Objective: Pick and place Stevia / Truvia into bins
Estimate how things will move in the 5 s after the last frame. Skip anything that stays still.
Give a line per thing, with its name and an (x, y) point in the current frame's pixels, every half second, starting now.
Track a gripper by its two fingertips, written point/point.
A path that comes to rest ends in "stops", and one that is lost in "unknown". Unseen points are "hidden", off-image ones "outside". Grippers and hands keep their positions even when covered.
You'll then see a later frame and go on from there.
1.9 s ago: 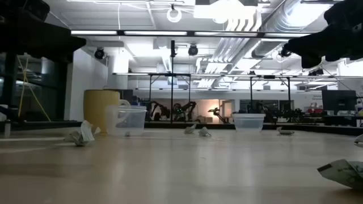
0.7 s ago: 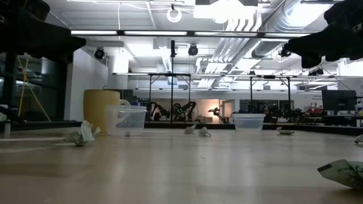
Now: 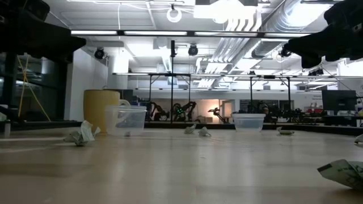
robot's left gripper: (85, 43)/(69, 32) (85, 42)/(69, 32) (85, 43)/(68, 32) (85, 42)/(69, 32) (85, 41)/(69, 31) (88, 44)/(74, 34) (90, 46)/(79, 35) (92, 48)/(83, 38) (92, 44)/(84, 34) stops
robot's right gripper: (289, 44)/(285, 47) (288, 44)/(285, 47) (288, 44)/(285, 47) (290, 41)/(286, 44) (279, 48)/(278, 52) (260, 63)/(266, 67) (260, 88)/(268, 89) (277, 111)/(284, 111) (274, 124)/(282, 121) (275, 132)/(283, 129) (278, 131)/(280, 130)

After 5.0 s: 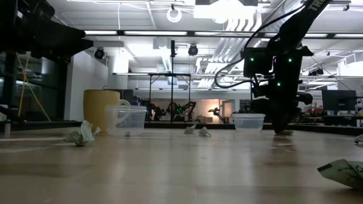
crumpled sweetener packet: (284, 132) (274, 131) (263, 129) (253, 128) stops
crumpled sweetener packet: (204, 132) (204, 132) (204, 132) (204, 132) (204, 132) (204, 132) (205, 132) (205, 132) (206, 132) (225, 120) (245, 107)
robot's right gripper: (278, 131)/(280, 130) (245, 111)/(246, 111) (245, 101)/(245, 101) (237, 100)/(241, 100) (201, 94)/(205, 96) (198, 108)/(205, 113) (199, 114)/(208, 116) (199, 130)/(207, 130) (201, 132)/(206, 132) (213, 108)/(214, 108) (245, 93)/(246, 93)

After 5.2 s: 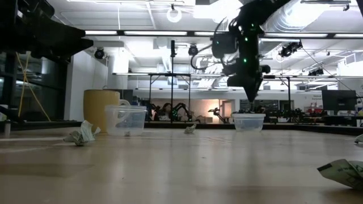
crumpled sweetener packet: (252, 103) (247, 117) (244, 126) stops
crumpled sweetener packet: (190, 129) (190, 129) (190, 129) (190, 129) (192, 127) (196, 123) (201, 118) (218, 120) (237, 123) (249, 125) (249, 125)
robot's right gripper: (252, 100)/(253, 100) (242, 106)/(245, 105) (193, 88)/(195, 90) (190, 112)/(189, 108) (188, 127)/(185, 124) (193, 130)/(191, 128) (197, 123)/(197, 122) (233, 97)/(233, 97) (244, 101)/(244, 101) (247, 98)/(249, 100) (290, 69)/(289, 71)

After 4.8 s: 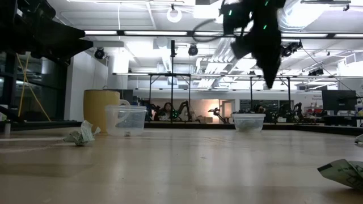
crumpled sweetener packet: (361, 139) (361, 139) (361, 139) (361, 139) (327, 131) (256, 106) (249, 116) (243, 125) stops
robot's right gripper: (270, 84)/(271, 87) (316, 54)/(312, 57) outside outside/(359, 137) (324, 133)/(323, 133) (255, 102)/(256, 102) (241, 98)/(242, 98) (242, 99)/(248, 98) (299, 83)/(310, 84) outside outside

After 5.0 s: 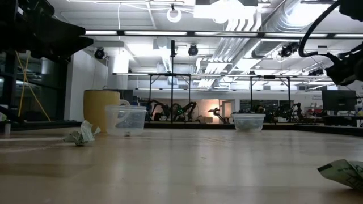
green and white sweetener packet: hidden hidden hidden hidden (275, 114) (210, 99) (145, 84) (128, 97) (123, 118) (120, 130) (120, 130)
robot's right gripper: outside outside outside outside (252, 99)/(252, 99) (181, 75)/(181, 75) (137, 73)/(137, 73) (132, 72)/(134, 73) (172, 42)/(175, 47) (272, 8)/(268, 14) (295, 29)/(290, 33)

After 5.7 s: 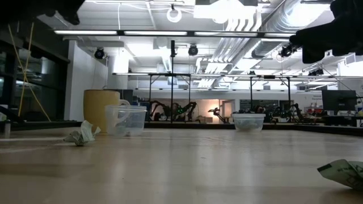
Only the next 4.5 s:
green and white sweetener packet: hidden hidden hidden hidden hidden hidden hidden hidden (88, 93) (117, 113)
robot's left gripper: outside outside (166, 7)/outside (122, 79)/(117, 64) outside outside outside outside (72, 102)/(74, 101) (129, 98)/(132, 98)
robot's right gripper: (296, 35)/(291, 38) (295, 36)/(291, 39) (296, 40)/(291, 42) (295, 41)/(290, 44) (293, 45)/(288, 47) stops

